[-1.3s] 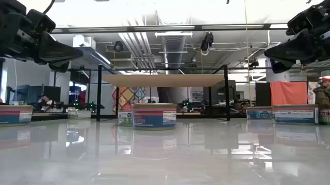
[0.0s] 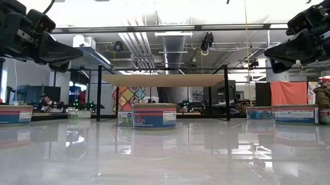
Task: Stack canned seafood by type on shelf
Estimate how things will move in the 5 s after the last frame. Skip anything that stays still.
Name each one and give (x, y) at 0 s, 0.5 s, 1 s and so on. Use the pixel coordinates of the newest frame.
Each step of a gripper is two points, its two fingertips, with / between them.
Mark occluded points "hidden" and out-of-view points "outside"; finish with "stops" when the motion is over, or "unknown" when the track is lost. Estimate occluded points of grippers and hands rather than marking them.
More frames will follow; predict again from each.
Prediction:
blue and pink salmon can: (295, 114) (295, 114) (295, 114) (295, 114) (295, 114) (295, 114) (295, 114) (297, 110) (307, 115) (282, 116) (261, 116)
robot's left gripper: (82, 54)/(82, 54) (82, 54)/(82, 54) (82, 54)/(82, 54) (82, 54)/(82, 54) (82, 54)/(82, 54) (82, 54)/(82, 54) (82, 54)/(82, 54) (82, 54)/(82, 54) (82, 49)/(82, 49) (83, 21)/(83, 21) (105, 28)/(104, 25)
robot's right gripper: (266, 60)/(266, 60) (266, 60)/(266, 60) (266, 60)/(266, 60) (265, 58)/(265, 58) (269, 45)/(268, 45) (289, 71)/(289, 71) (300, 83)/(301, 83) (303, 106)/(303, 106) (279, 85)/(279, 85) (280, 110)/(280, 110) (258, 81)/(258, 82)

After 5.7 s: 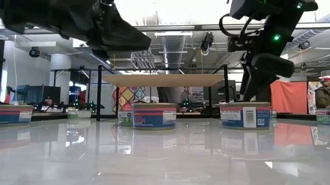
blue and pink salmon can: (245, 116) (247, 116) (245, 117) (245, 117) (247, 117) (248, 117) (249, 117) (249, 117) (252, 117) (257, 117) (258, 117)
robot's left gripper: (149, 45)/(150, 42) (191, 76)/(195, 74) (197, 109)/(202, 110) (199, 121)/(205, 123) (201, 119)/(212, 121) (212, 116)/(224, 117) (207, 111)/(218, 112) (207, 101)/(217, 102) (222, 107)/(235, 108) (229, 107)/(242, 108) (229, 107)/(242, 109)
robot's right gripper: (246, 101)/(243, 96) (265, 108)/(259, 106) (310, 113)/(285, 111) (299, 134)/(263, 124) (279, 121)/(247, 115) (276, 110)/(244, 110) (274, 117)/(245, 115) (276, 118)/(246, 116) (267, 116)/(241, 114) (274, 118)/(243, 115) (276, 118)/(243, 116)

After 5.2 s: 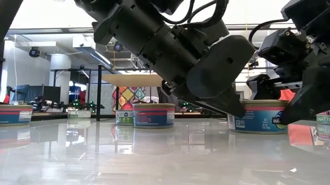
blue and pink salmon can: (257, 117) (258, 114) (252, 109) (247, 104) (232, 80) (205, 56) (187, 63) (186, 71) (191, 71) stops
robot's left gripper: (228, 107)/(242, 109) (228, 103)/(244, 105) (227, 102)/(243, 105) (209, 74)/(224, 75) (143, 54)/(150, 53) (116, 36)/(112, 22) (116, 54)/(114, 43) (124, 56)/(125, 46) (132, 43)/(137, 32) (169, 33)/(175, 28) (184, 58)/(191, 55)
robot's right gripper: (275, 118)/(243, 116) (276, 116)/(244, 118) (274, 118)/(241, 116) (270, 110)/(239, 112) (253, 92)/(229, 96) (197, 51)/(198, 56) (184, 64)/(188, 67) (185, 73)/(187, 75) (195, 74)/(196, 78) (195, 70)/(196, 74) (193, 67)/(193, 72)

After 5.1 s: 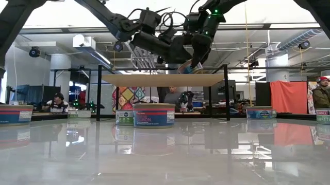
robot's left gripper: (186, 60)/(193, 57) (185, 67)/(191, 65) (178, 48)/(183, 45) (148, 31)/(151, 25) (134, 30)/(136, 22) (135, 35)/(136, 27) (137, 31)/(136, 23) (136, 34)/(133, 26) (123, 42)/(114, 30) (85, 60)/(67, 45) (70, 49)/(42, 28)
robot's right gripper: (192, 67)/(192, 72) (191, 67)/(191, 72) (184, 59)/(186, 63) (181, 61)/(184, 65) (183, 71)/(184, 71) (188, 68)/(189, 69) (194, 68)/(195, 69) (190, 68)/(191, 69) (188, 32)/(187, 35) (179, 18)/(174, 33) (130, 95)/(147, 96)

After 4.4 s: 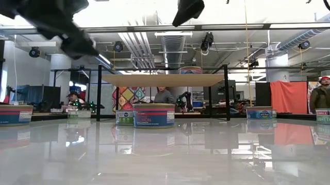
blue and pink salmon can: (154, 116) (149, 116) (144, 117) (151, 117) (158, 117) (163, 117) (169, 117) (171, 117) (172, 117) (177, 98) (186, 56)
robot's left gripper: (95, 55)/(80, 38) (70, 49)/(41, 28) (74, 50)/(49, 31) (103, 75)/(88, 68) (120, 99)/(110, 98) (132, 118)/(127, 123) (152, 123)/(151, 131) (156, 120)/(155, 127) (157, 121)/(157, 128) (143, 115)/(138, 122) (123, 65)/(107, 52)
robot's right gripper: (179, 10)/(174, 25) (136, 79)/(152, 83) (130, 115)/(139, 111) (192, 83)/(187, 86) (189, 112)/(195, 110) (168, 127)/(174, 123) (164, 128)/(171, 122) (163, 127)/(170, 122) (163, 128)/(172, 124) (170, 115)/(177, 115) (183, 44)/(190, 56)

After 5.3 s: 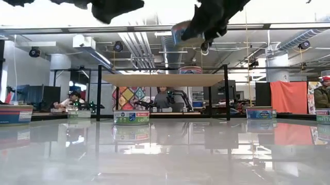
blue and pink salmon can: (188, 34) (188, 47) (189, 61) (190, 67) (190, 68) (189, 68) (189, 68) (189, 68) (193, 68) stops
robot's left gripper: (145, 2)/outside (170, 16)/(167, 8) (186, 51)/(186, 49) (191, 62)/(190, 60) (189, 65)/(188, 63) (185, 44)/(185, 39) (158, 20)/(152, 10) (146, 23)/(138, 11) (142, 23)/(132, 9) (141, 13)/outside (142, 6)/outside
robot's right gripper: (182, 41)/(190, 45) (184, 61)/(190, 64) (184, 71)/(192, 74) (186, 73)/(193, 75) (193, 69)/(198, 71) (192, 52)/(196, 56) (182, 51)/(186, 54) (183, 63)/(186, 64) (188, 65)/(190, 65) (187, 66)/(189, 65) (185, 53)/(187, 53)

